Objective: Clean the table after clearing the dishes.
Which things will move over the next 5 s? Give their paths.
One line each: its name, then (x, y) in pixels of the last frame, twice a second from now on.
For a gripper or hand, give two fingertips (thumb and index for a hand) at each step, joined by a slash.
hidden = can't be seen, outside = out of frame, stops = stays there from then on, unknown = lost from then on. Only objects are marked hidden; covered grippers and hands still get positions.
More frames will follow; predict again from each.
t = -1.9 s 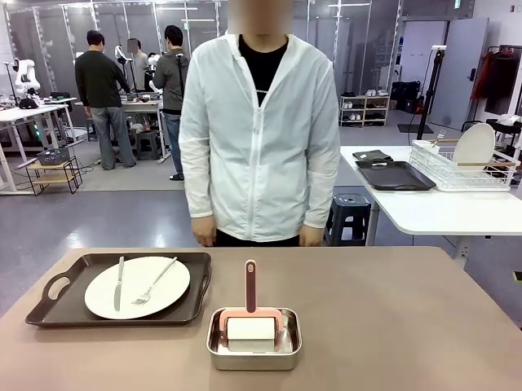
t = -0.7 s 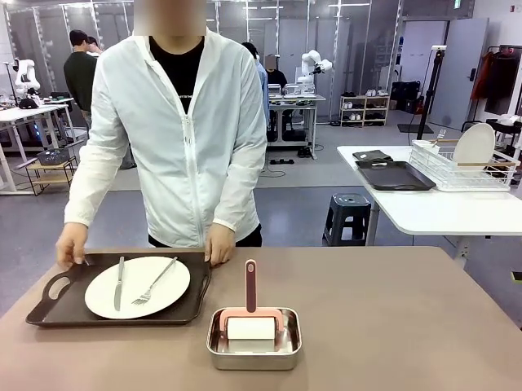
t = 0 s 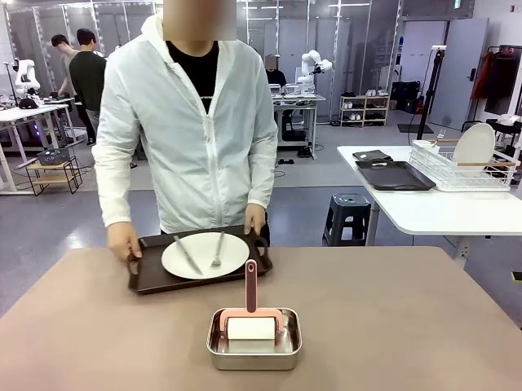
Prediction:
dark brown serving tray: (200, 259) (282, 231) (365, 189) (379, 179) (390, 172) (393, 174) stops
white plate: (206, 255) (286, 226) (369, 183) (379, 174) (387, 167) (391, 170) stops
silver knife: (188, 255) (270, 227) (360, 187) (375, 177) (387, 169) (391, 173) stops
silver fork: (219, 250) (294, 222) (374, 180) (382, 171) (388, 165) (391, 169) stops
hand on the left: (139, 256)/(126, 261) (226, 231)/(214, 237) (340, 201)/(332, 210) (377, 185)/(370, 195) (405, 173)/(399, 184) (401, 176)/(395, 187) (387, 185)/(380, 195) (371, 196)/(364, 204) (371, 188)/(363, 194) (386, 169)/(378, 173) (391, 169)/(385, 173)
hand on the right: (247, 231)/(257, 235) (306, 208)/(313, 210) (350, 172)/(355, 173) outside outside outside outside (362, 157)/(365, 161) outside outside outside
robot's left gripper: outside outside (35, 212)/(33, 212) (107, 268)/(119, 243) (123, 278)/(135, 250) (125, 278)/(137, 251) (177, 260)/(186, 241) (218, 246)/(224, 232) (244, 261)/(245, 249) (246, 276)/(247, 265) (248, 284)/(249, 273)

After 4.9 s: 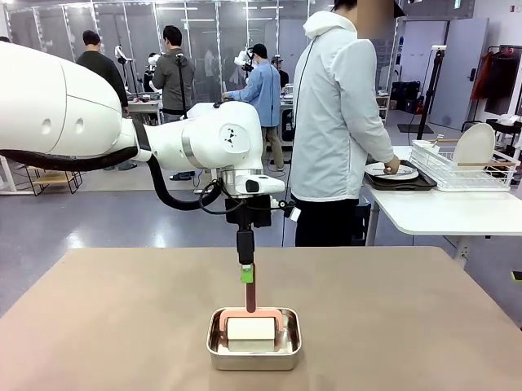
silver knife: (391, 173) (390, 172) (399, 134) (391, 137) (394, 134) (397, 132) (420, 131) (428, 141) (429, 148) stops
pink lint roller: (251, 310) (251, 310) (251, 310) (251, 311) (239, 279) (228, 247) (191, 244) (184, 250) (176, 262) (165, 282) (151, 294)
dark grey cloth: (372, 156) (372, 156) (397, 143) (391, 137) hidden hidden (391, 138) hidden hidden hidden hidden
hand on the left: (391, 169)/(386, 173) (390, 169)/(382, 172) (396, 136)/(392, 143) (391, 135)/(389, 143) (394, 136)/(392, 142) (397, 136)/(394, 142) (422, 127)/(420, 135) (437, 130)/(434, 138) (412, 156)/(406, 161) (393, 170)/(386, 173) (392, 167)/(384, 171)
robot's left gripper: (248, 282)/(249, 271) (251, 293)/(252, 280) (250, 295)/(250, 292) (251, 293)/(251, 291) (249, 290)/(250, 287) (230, 235)/(228, 232) (174, 222)/(168, 223) (173, 229)/(167, 231) (165, 244)/(159, 247) (153, 264)/(148, 270) (137, 286)/(134, 292)

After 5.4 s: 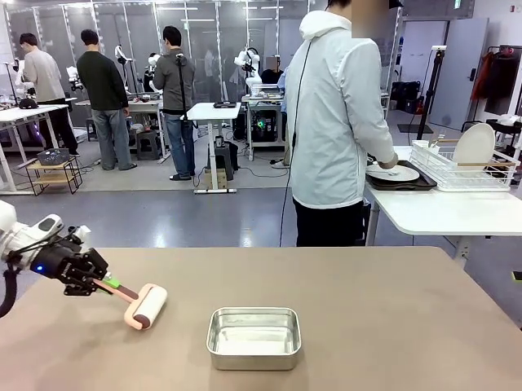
white plate: (392, 173) (392, 173) (392, 173) (392, 173) (392, 173) (392, 173) (392, 173) (383, 167) (376, 157) (389, 154) (393, 153)
silver fork: (383, 171) (383, 162) (383, 152) (391, 141) (409, 126) (424, 130) (426, 141) stops
pink lint roller: (136, 301) (103, 298) (70, 294) (46, 283) (34, 261) (34, 257) (35, 261) (62, 248) (128, 233) (188, 247) (228, 269)
dark grey cloth: (369, 155) (377, 152) (385, 149) (390, 147) hidden hidden hidden hidden (389, 145) (394, 147) (398, 148)
hand on the left: (391, 164)/(383, 167) (390, 157)/(383, 161) (389, 149)/(384, 154) (395, 140)/(392, 146) (413, 128)/(412, 135) (425, 127)/(425, 134) (416, 150)/(414, 158) (397, 166)/(392, 173) (389, 152)/(383, 159) (393, 148)/(386, 156) (395, 149)/(389, 157)
robot's left gripper: (120, 287)/(117, 292) (87, 282)/(82, 287) (57, 275)/(50, 278) (36, 272)/(27, 274) (28, 245)/(18, 248) (27, 241)/(18, 243) (28, 243)/(18, 245) (39, 237)/(30, 239) (128, 208)/(122, 205) (187, 229)/(186, 222) (235, 262)/(236, 254)

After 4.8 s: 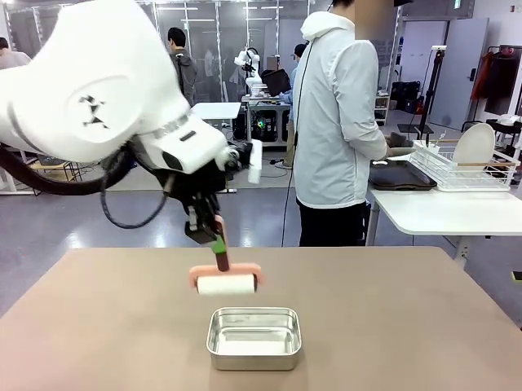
white plate: (390, 152) (399, 154) (391, 154) (395, 155) (437, 126) (461, 120) (462, 141) (462, 149) stops
pink lint roller: (224, 267) (233, 273) (240, 287) (251, 302) (251, 310) stops
dark grey cloth: (396, 144) (401, 155) (403, 147) (391, 148) hidden (372, 147) hidden (365, 150) (371, 150) (377, 146) (374, 154)
hand on the left: (391, 148)/(385, 156) (400, 150)/(396, 158) (392, 147)/(387, 156) (396, 151)/(391, 159) (433, 130)/(430, 137) (464, 113)/(467, 121) (477, 121)/(478, 133) (480, 136)/(479, 147) (450, 169)/(445, 179) (385, 193)/(378, 203) (368, 198)/(358, 206)
hand on the right: (387, 140)/(392, 142) (391, 147)/(400, 150) (389, 142)/(398, 143) outside outside outside outside outside outside (371, 138)/(380, 135) (366, 147)/(373, 148)
robot's left gripper: (223, 251)/(224, 243) (231, 256)/(233, 248) (238, 268)/(239, 260) (250, 283)/(251, 276) (251, 293)/(252, 287) (252, 295)/(253, 289) (252, 294)/(253, 288) (249, 289)/(250, 269) (250, 269)/(250, 246) (248, 265)/(248, 241) (249, 265)/(248, 242)

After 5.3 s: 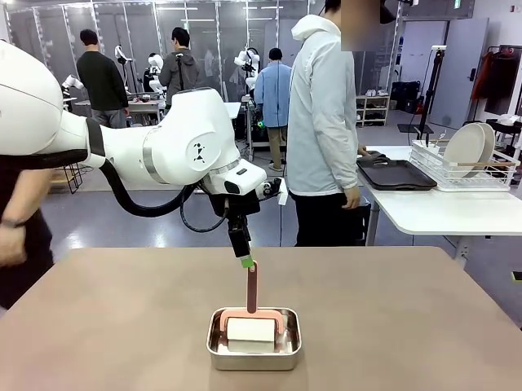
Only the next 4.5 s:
hand on the left: (357, 201)/(347, 208) (358, 203)/(347, 210) (355, 204)/(344, 211) (321, 213)/(309, 218) (258, 220)/(252, 226) (212, 226)/(209, 233) (233, 233)/(230, 239) (235, 238)/(232, 245) (210, 241)/(206, 247) (192, 244)/(188, 250)
hand on the right: (363, 152)/(369, 156) (362, 152)/(368, 155) outside (339, 190)/(342, 195) (319, 211)/(322, 217) (305, 229)/(307, 236) (314, 238)/(318, 245) (318, 243)/(322, 249) (295, 244)/(300, 250) (280, 244)/(285, 251)
robot's left gripper: (249, 265)/(248, 242) (249, 265)/(248, 242) (249, 265)/(248, 242) (249, 265)/(248, 242) (233, 223)/(224, 210) (170, 189)/(161, 200) (62, 191)/(60, 218) outside outside outside

